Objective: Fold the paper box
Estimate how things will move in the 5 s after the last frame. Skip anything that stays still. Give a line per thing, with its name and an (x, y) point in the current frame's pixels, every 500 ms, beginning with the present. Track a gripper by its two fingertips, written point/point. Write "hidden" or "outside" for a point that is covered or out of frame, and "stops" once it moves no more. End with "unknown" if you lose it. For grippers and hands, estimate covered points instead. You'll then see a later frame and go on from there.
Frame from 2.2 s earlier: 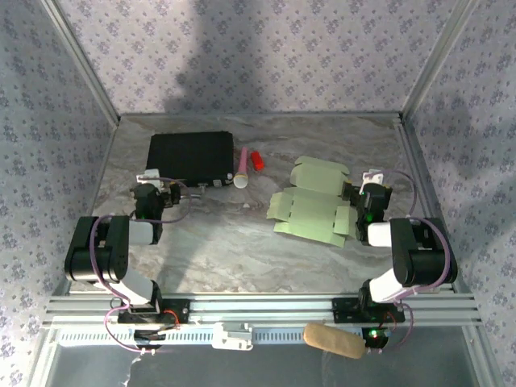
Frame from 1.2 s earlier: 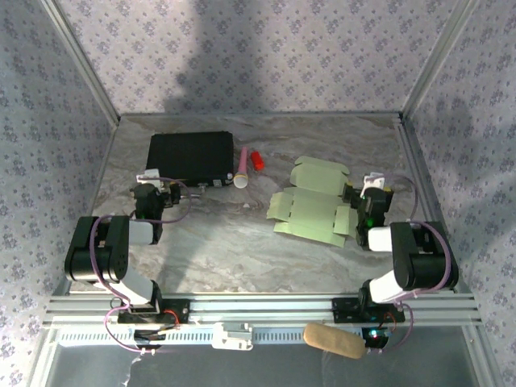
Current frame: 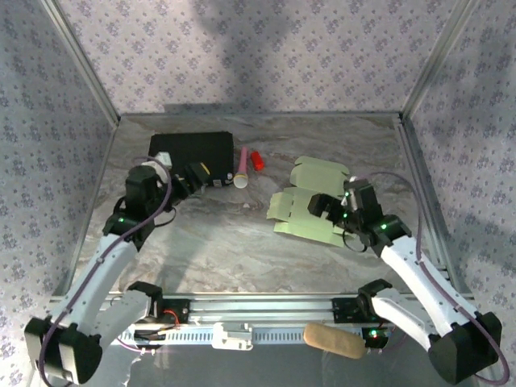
light green paper box: (314, 202) (314, 202) (314, 202) (314, 197) (315, 189) stops
robot's left gripper: (191, 183)/(207, 170) (242, 224)/(255, 222) (242, 222)/(256, 220) (240, 223)/(254, 222) (241, 225)/(257, 225) (247, 213)/(264, 212) (267, 200)/(277, 195) (287, 171)/(297, 169) (286, 176)/(296, 175) (283, 184)/(293, 183) (284, 187)/(293, 186)
robot's right gripper: (313, 204)/(337, 214) (307, 234)/(317, 248) (306, 226)/(309, 243) (306, 221)/(307, 237) (313, 217)/(313, 217) (309, 205)/(314, 214) (308, 223)/(313, 234) (302, 220)/(305, 235) (308, 217)/(310, 232) (306, 220)/(309, 235) (311, 216)/(312, 227)

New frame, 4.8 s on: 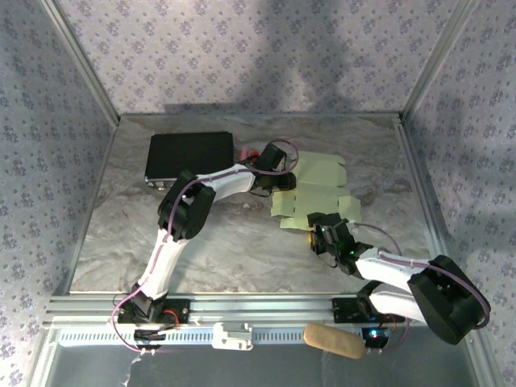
light green paper box: (316, 193) (318, 185) (327, 175) (340, 168) (325, 184) (324, 203) (307, 217) (304, 215) (302, 214) stops
robot's left gripper: (283, 187)/(293, 185) (285, 186)/(294, 185) (283, 171)/(302, 173) (241, 174)/(263, 177) (233, 187)/(248, 189) (223, 204)/(237, 205) (232, 225)/(237, 223) (241, 205)/(249, 203) (260, 195)/(273, 194) (261, 194)/(276, 188) (268, 190)/(281, 182)
robot's right gripper: (309, 218)/(310, 232) (315, 209)/(316, 216) (322, 188)/(322, 188) (331, 166)/(331, 166) (311, 182)/(311, 182) (314, 185)/(314, 185) (297, 181)/(297, 182) (293, 185)/(293, 185) (289, 184)/(289, 184) stops

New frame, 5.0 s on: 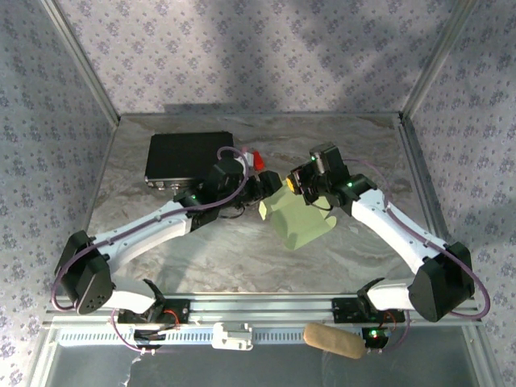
light green paper box: (299, 211) (298, 211) (297, 210) (292, 206) (290, 203) (292, 205) (295, 204) (296, 204) (299, 203) (298, 206) (296, 213)
robot's left gripper: (268, 190)/(281, 182) (277, 193)/(290, 184) (269, 187)/(281, 180) (235, 202)/(238, 199) (254, 197)/(255, 193) (265, 194)/(266, 190) (263, 201)/(264, 197) (266, 197)/(268, 193) (273, 202)/(275, 197) (273, 204)/(275, 196) (248, 219)/(251, 208)
robot's right gripper: (288, 181)/(288, 181) (287, 181)/(287, 181) (288, 183)/(288, 183) (294, 174)/(294, 175) (300, 172)/(300, 172) (303, 170)/(303, 171) (309, 170)/(309, 171) (308, 170)/(308, 171) (309, 168)/(309, 169) (311, 167)/(311, 167) (305, 174)/(305, 174)

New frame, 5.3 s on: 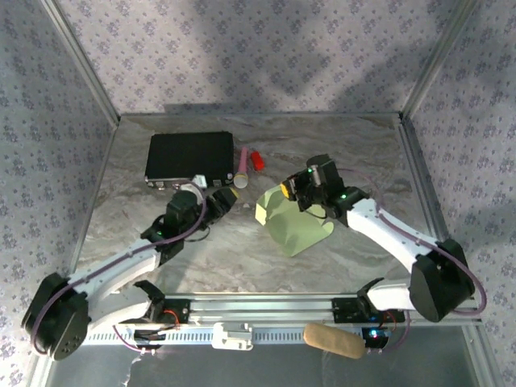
light green paper box: (295, 218) (289, 206) (288, 202) (288, 201) (288, 201) (288, 199) (288, 199) (289, 200) (291, 201) (292, 203) (277, 209)
robot's left gripper: (230, 201)/(236, 194) (222, 221)/(229, 219) (234, 221)/(242, 223) (244, 211)/(253, 214) (251, 211)/(260, 215) (255, 208)/(263, 211) (256, 206)/(264, 208) (258, 203)/(265, 204) (260, 199)/(264, 199) (261, 198)/(261, 198) (249, 195)/(249, 195)
robot's right gripper: (283, 186)/(283, 187) (275, 189)/(275, 189) (274, 187)/(274, 187) (271, 186)/(271, 187) (269, 185)/(269, 185) (269, 184)/(269, 184) (268, 184)/(268, 184) (268, 184)/(268, 184) (269, 183)/(269, 183) (270, 182)/(272, 187) (295, 175)/(299, 190)

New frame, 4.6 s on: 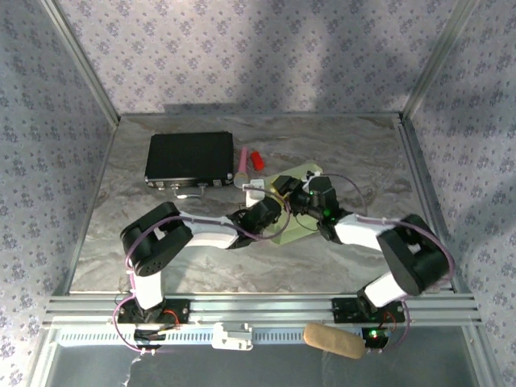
light green paper box: (292, 204) (273, 210) stops
robot's left gripper: (260, 197)/(260, 197) (244, 196)/(244, 196) (241, 200)/(241, 200) (243, 200)/(243, 200) (240, 202)/(245, 203) (228, 201)/(234, 203) (237, 205)/(242, 206) (242, 204)/(247, 205) stops
robot's right gripper: (272, 182)/(276, 192) (293, 179)/(298, 193) (282, 186)/(285, 200) (278, 179)/(278, 187) (278, 181)/(278, 181) stops

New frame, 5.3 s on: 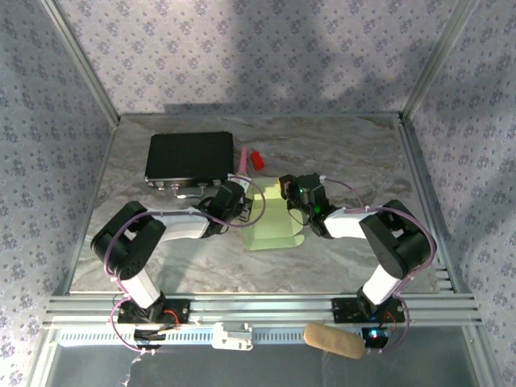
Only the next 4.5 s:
light green paper box: (272, 213) (272, 212) (269, 207) (266, 202) (264, 210) (264, 210) (265, 209) stops
robot's left gripper: (246, 200)/(249, 201) (245, 200)/(249, 201) (245, 198)/(245, 198) (238, 191)/(238, 191) (232, 201)/(232, 201) (232, 201)/(232, 201) (233, 201)/(233, 201) stops
robot's right gripper: (279, 179)/(279, 180) (279, 181)/(279, 181) (279, 180)/(279, 181) (290, 165)/(295, 179) (290, 157)/(301, 169) (278, 169)/(289, 180) (272, 167)/(278, 174) (281, 168)/(289, 179) (289, 195)/(299, 203) (287, 195)/(296, 201)

